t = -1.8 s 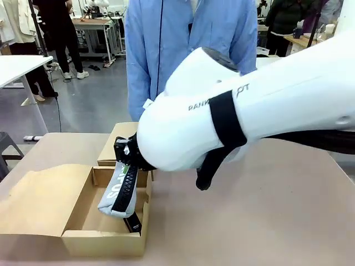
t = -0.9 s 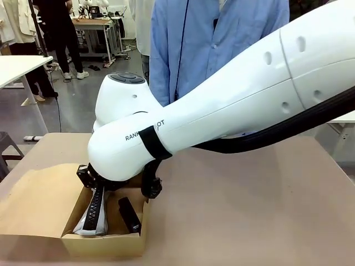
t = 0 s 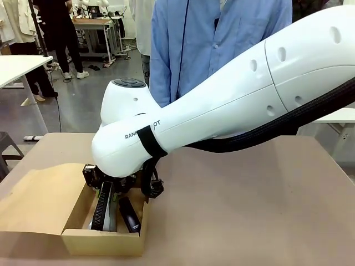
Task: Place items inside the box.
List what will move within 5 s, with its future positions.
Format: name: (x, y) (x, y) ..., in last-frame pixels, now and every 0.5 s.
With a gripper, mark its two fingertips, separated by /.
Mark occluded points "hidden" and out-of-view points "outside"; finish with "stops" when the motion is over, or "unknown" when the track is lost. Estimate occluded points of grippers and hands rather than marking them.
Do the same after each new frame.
robot's left gripper: outside/(3, 149) outside/(3, 149) outside/(3, 149) outside/(3, 149) outside/(3, 149) outside/(3, 149) outside/(3, 149) outside/(3, 149) outside/(3, 149) outside/(15, 150) (4, 190)/(27, 171)
robot's right gripper: (124, 196)/(95, 189) (118, 192)/(90, 184) (133, 182)/(102, 171) (185, 173)/(165, 147) (177, 180)/(155, 155) (256, 162)/(243, 128) outside stops

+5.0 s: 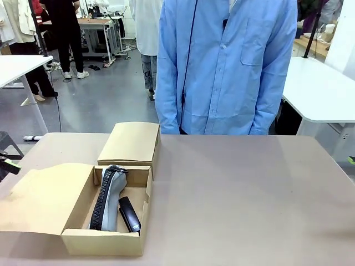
cardboard box with hinged lid: (83, 208) (83, 208) (83, 208) (83, 208) (84, 207) (86, 203) (88, 198) (113, 205) (116, 207) (117, 209) (118, 211)
black stapler: (130, 216) (130, 216) (130, 216) (130, 216) (130, 216) (134, 216) (138, 216) (138, 216) (138, 216) hidden hidden
robot's left gripper: (4, 190)/(27, 171) (8, 191)/(28, 169) (0, 190)/(16, 167) (8, 194)/(19, 174) (28, 196)/(40, 178) (23, 190)/(44, 168) (36, 191)/(58, 165) (88, 172)/(99, 150) (85, 171)/(96, 149) (114, 170)/(121, 148) (126, 193)/(134, 172)

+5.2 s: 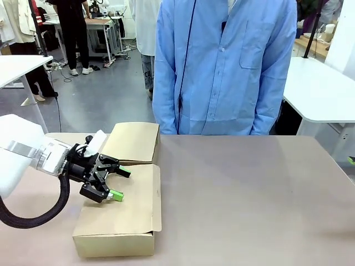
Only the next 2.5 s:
robot's left gripper: (128, 196)/(135, 174) (129, 193)/(135, 172) (88, 163)/(103, 157) (42, 113)/(53, 136) (37, 105)/(49, 131) (38, 106)/(49, 132)

